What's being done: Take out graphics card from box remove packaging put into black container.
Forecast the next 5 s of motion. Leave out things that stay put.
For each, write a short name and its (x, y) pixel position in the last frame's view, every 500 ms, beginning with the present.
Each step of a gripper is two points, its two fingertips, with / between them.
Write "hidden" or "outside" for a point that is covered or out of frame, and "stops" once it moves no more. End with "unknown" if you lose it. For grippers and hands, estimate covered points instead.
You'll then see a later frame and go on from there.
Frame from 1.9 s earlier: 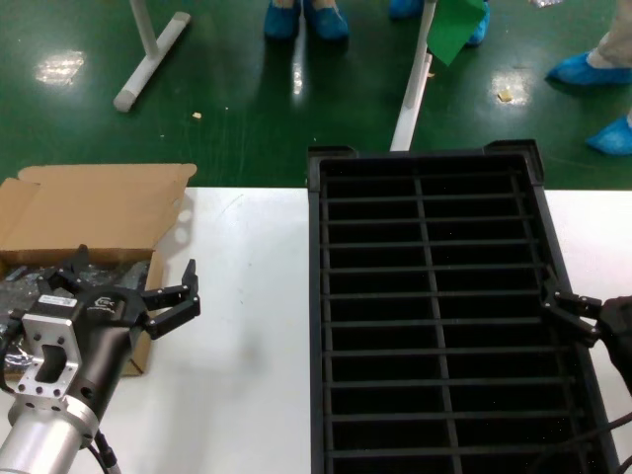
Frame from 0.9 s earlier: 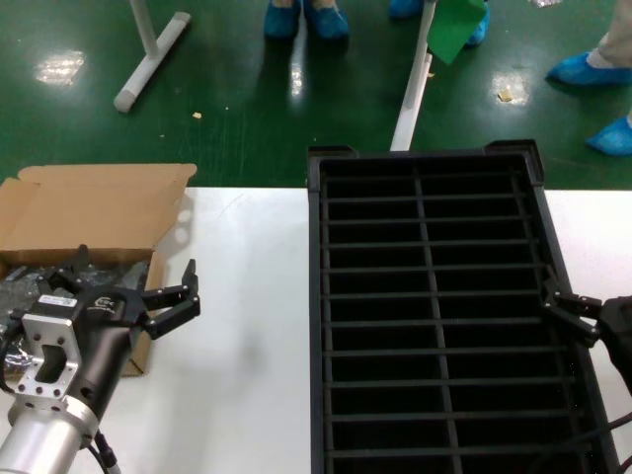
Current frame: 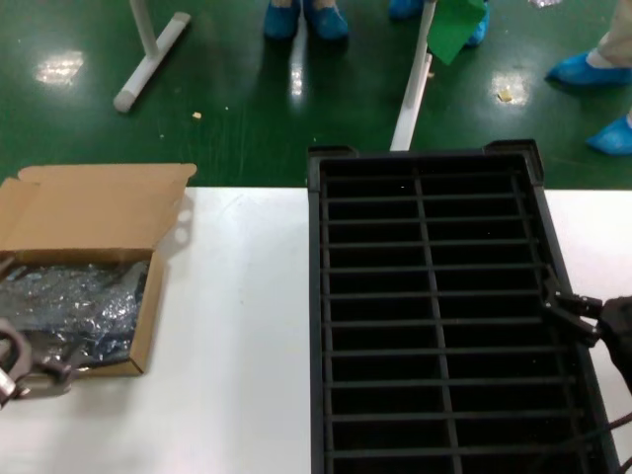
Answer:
graphics card: (65, 304) (65, 304) (65, 304) (65, 304) (65, 304) (67, 302) (68, 301) (69, 302) (75, 284) (80, 266) (93, 260)
translucent grey anti-static bag: (71, 305) (71, 305) (71, 305) (71, 305) (71, 305) (74, 303) (75, 301) (76, 303) (84, 286) (93, 269) (107, 262)
robot's left gripper: (6, 265)/(79, 339) outside/(18, 337) (4, 250)/(40, 328) (18, 251)/(52, 328) (16, 248)/(46, 317) (26, 261)/(47, 314) (39, 290)/(47, 310) (42, 294)/(45, 301) (30, 278)/(32, 283) (16, 239)/(18, 245) (57, 236)/(59, 243)

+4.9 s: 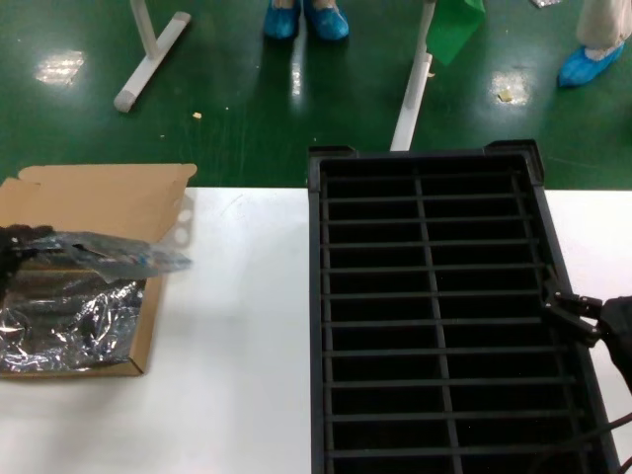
graphics card: (85, 252) (124, 291) (162, 331) (175, 318) (181, 301) (190, 314) (212, 317) (227, 323) (242, 328) (251, 325) (261, 325)
translucent grey anti-static bag: (100, 255) (138, 293) (176, 332) (190, 320) (197, 305) (206, 318) (226, 319) (240, 326) (253, 332) (263, 333) (271, 337)
robot's left gripper: (43, 230)/(45, 236) (99, 284)/(100, 291) (139, 318)/(140, 325) (153, 291)/(154, 299) (166, 276)/(166, 284) (174, 288)/(174, 296) (193, 297)/(193, 305) (203, 311)/(203, 319) (226, 298)/(226, 306) (237, 280)/(237, 288) (234, 293)/(234, 301)
robot's right gripper: (554, 274)/outside (554, 274)/outside (554, 274)/outside (508, 289)/(597, 256) (417, 393)/(466, 323) (363, 377)/(386, 334) (344, 361)/(354, 343) (338, 348)/(342, 342) (335, 344)/(339, 337) (331, 352)/(335, 346) (331, 355)/(335, 349)

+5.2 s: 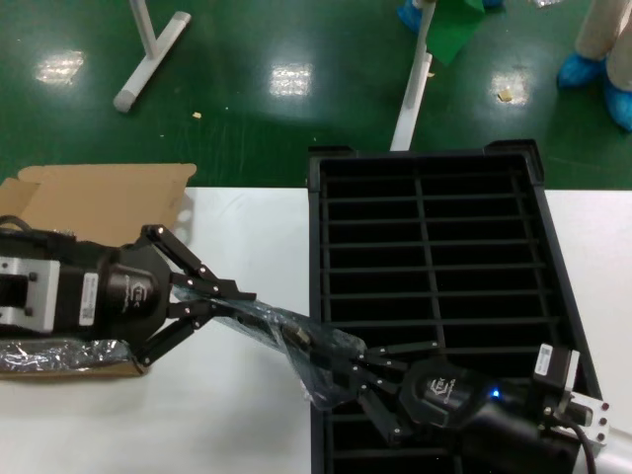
graphics card: (265, 326) (263, 334) (269, 328) (272, 328) (273, 339) (273, 341) (274, 344) (268, 353) (250, 370) (243, 376) (234, 375)
translucent grey anti-static bag: (275, 340) (271, 346) (280, 340) (285, 340) (286, 346) (286, 349) (285, 353) (276, 358) (254, 364) (246, 369) (237, 367)
robot's left gripper: (244, 293)/(243, 301) (243, 304)/(243, 312) (254, 301)/(253, 309) (260, 302)/(259, 311) (259, 313)/(258, 321) (253, 327)/(252, 336) (256, 326)/(255, 335) (267, 319)/(266, 327) (241, 309)/(240, 317) (222, 317)/(222, 326) (228, 314)/(227, 323)
robot's right gripper: (328, 357)/(331, 351) (327, 360)/(331, 354) (326, 351)/(329, 345) (327, 347)/(334, 337) (319, 359)/(339, 328) (310, 375)/(344, 321) (310, 371)/(336, 328) (315, 358)/(328, 337) (322, 353)/(329, 342) (318, 356)/(325, 346) (302, 358)/(309, 346)

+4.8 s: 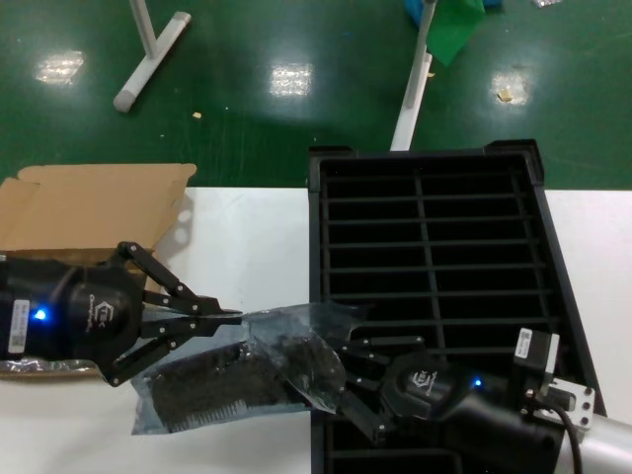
graphics card: (233, 378) (236, 369) (238, 361) (248, 347) (297, 311) (383, 281) (461, 298) (526, 314) stops
translucent grey anti-static bag: (242, 367) (230, 365) (219, 363) (197, 359) (145, 356) (133, 374) (144, 375) (152, 377) (142, 375) (132, 372) (124, 369)
robot's left gripper: (229, 311)/(229, 319) (226, 325)/(225, 334) (214, 336)/(214, 345) (179, 323)/(178, 332) (110, 340)/(110, 348) (102, 364)/(102, 372) (117, 370)/(118, 379) (120, 359)/(120, 367) (106, 355)/(107, 363) (96, 353)/(97, 360) (88, 352)/(89, 360)
robot's right gripper: (307, 359)/(313, 348) (301, 347)/(308, 336) (299, 337)/(306, 326) (312, 332)/(319, 321) (360, 298)/(368, 288) (453, 249)/(461, 237) (543, 263)/(548, 248) (559, 292)/(560, 277) (557, 292)/(557, 277) (554, 287)/(554, 273) (541, 297)/(541, 283)

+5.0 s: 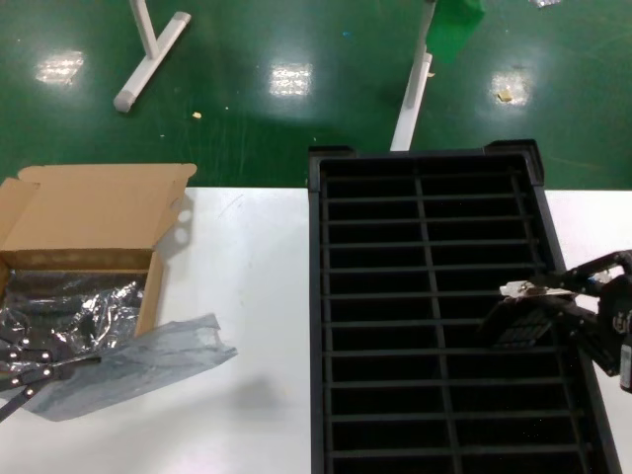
graphics card: (523, 317) (516, 326) (510, 333) stops
translucent grey anti-static bag: (124, 369) (137, 370) (155, 369) (191, 359) (205, 343) (212, 337) (211, 372) stops
robot's left gripper: (88, 352)/(89, 360) (91, 352)/(92, 360) (123, 352)/(123, 360) (166, 338)/(167, 346) (177, 322)/(180, 334) (192, 292)/(202, 320) (187, 257)/(221, 308) (158, 239)/(227, 299) (127, 239)/(218, 281) (91, 252)/(192, 268) (86, 254)/(188, 267)
robot's right gripper: (541, 297)/(541, 283) (540, 303)/(542, 284) (610, 208)/outside outside outside (624, 194)/outside (602, 205)/outside (586, 219)/outside (574, 239)/outside (563, 264)/outside (562, 267)/outside

